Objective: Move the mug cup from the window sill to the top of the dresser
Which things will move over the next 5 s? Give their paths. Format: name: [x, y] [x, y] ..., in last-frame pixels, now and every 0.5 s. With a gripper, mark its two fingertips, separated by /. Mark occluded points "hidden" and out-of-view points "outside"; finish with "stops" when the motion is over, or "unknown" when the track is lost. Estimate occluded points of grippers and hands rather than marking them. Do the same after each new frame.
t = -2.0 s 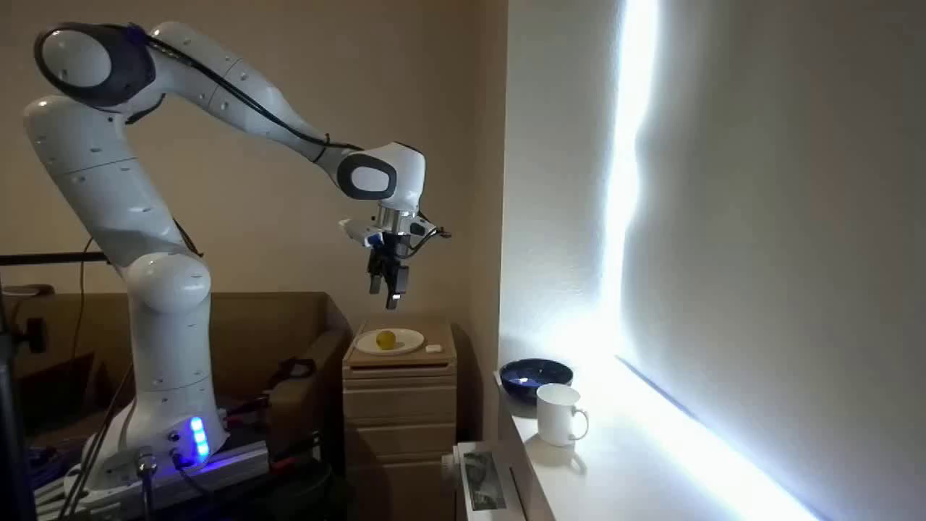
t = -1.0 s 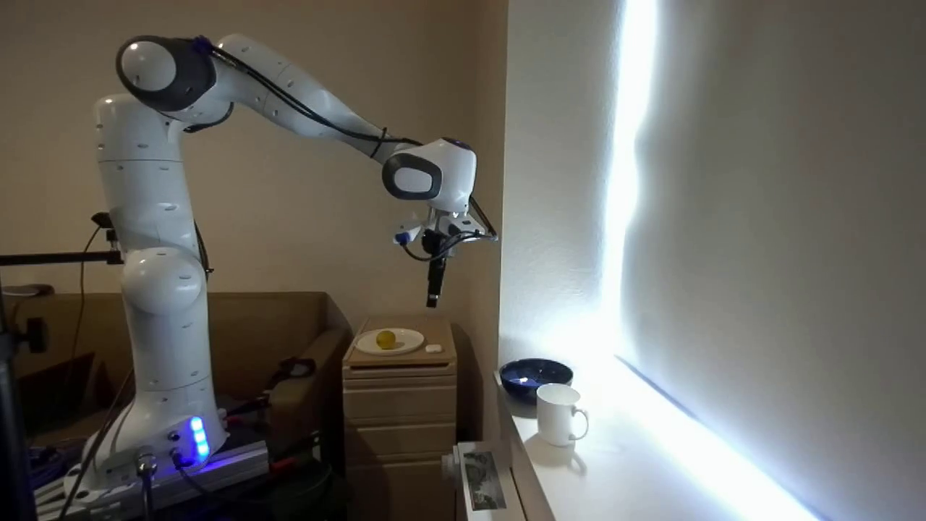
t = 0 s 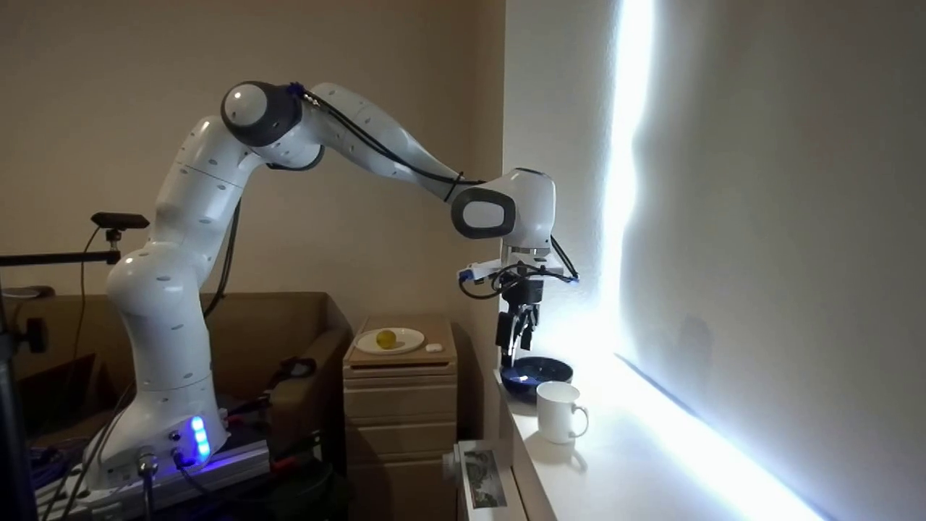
white mug: [558, 414] [558, 414] [558, 414] [558, 414] [557, 418] [559, 407] [542, 399] [494, 362] [468, 340] [442, 318] [412, 300]
gripper: [509, 366]/[525, 351] [518, 375]/[537, 360] [524, 409]/[553, 394] [519, 435]/[547, 424] [534, 434]/[545, 430] [543, 412]/[545, 411] [532, 412]/[534, 411] [482, 370]/[484, 369] [481, 373]/[482, 372] [442, 331]/[442, 330] [430, 313]/[430, 312]

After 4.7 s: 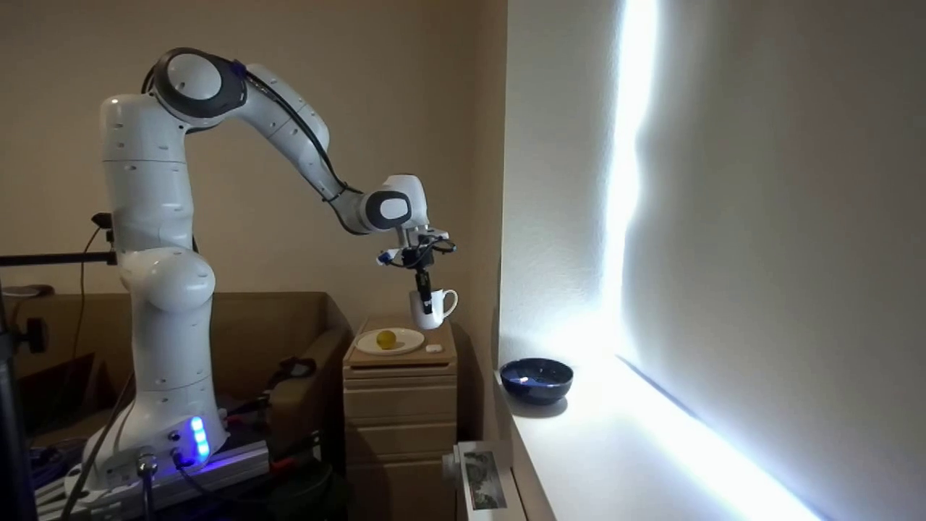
white mug: [430, 308] [397, 293] [365, 277] [356, 280] [348, 284] [357, 296] [367, 305] [370, 311] [370, 318] [370, 325] [369, 329]
gripper: [430, 313]/[430, 313] [415, 305]/[415, 305] [368, 278]/[367, 278] [361, 283]/[360, 283] [357, 289]/[356, 288] [365, 300]/[364, 300] [378, 311]/[378, 311] [376, 312]/[375, 311] [377, 322]/[376, 321] [377, 330]/[376, 330] [377, 333]/[376, 332]

